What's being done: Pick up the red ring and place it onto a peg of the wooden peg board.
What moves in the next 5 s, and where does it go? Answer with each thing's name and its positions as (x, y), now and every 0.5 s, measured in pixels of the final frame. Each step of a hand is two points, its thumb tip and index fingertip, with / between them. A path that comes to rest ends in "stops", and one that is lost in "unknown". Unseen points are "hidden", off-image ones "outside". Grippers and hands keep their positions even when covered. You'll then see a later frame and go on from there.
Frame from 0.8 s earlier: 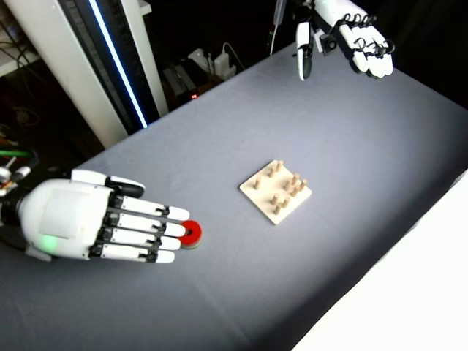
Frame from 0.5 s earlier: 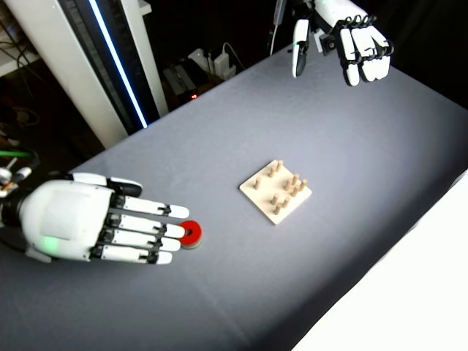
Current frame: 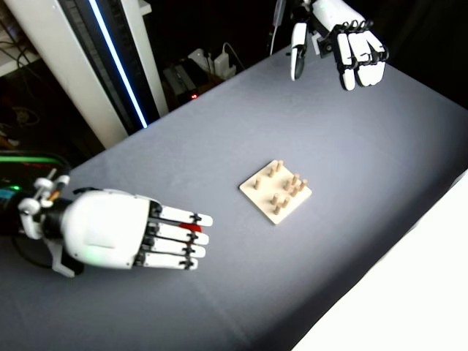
left robot hand: (160, 207)/(211, 222) (178, 223)/(219, 237) (195, 211)/(228, 219) (212, 200)/(237, 202) (228, 189)/(247, 187) (238, 185)/(256, 182) (248, 181)/(265, 178) (251, 179)/(266, 176) (252, 177)/(269, 173) (253, 173)/(273, 167) (256, 169)/(280, 160)
right robot hand: (294, 80)/(350, 89) (294, 80)/(349, 90) (295, 80)/(348, 90) (296, 80)/(348, 90) (298, 80)/(348, 89) (302, 78)/(354, 84) (306, 77)/(360, 80) stops

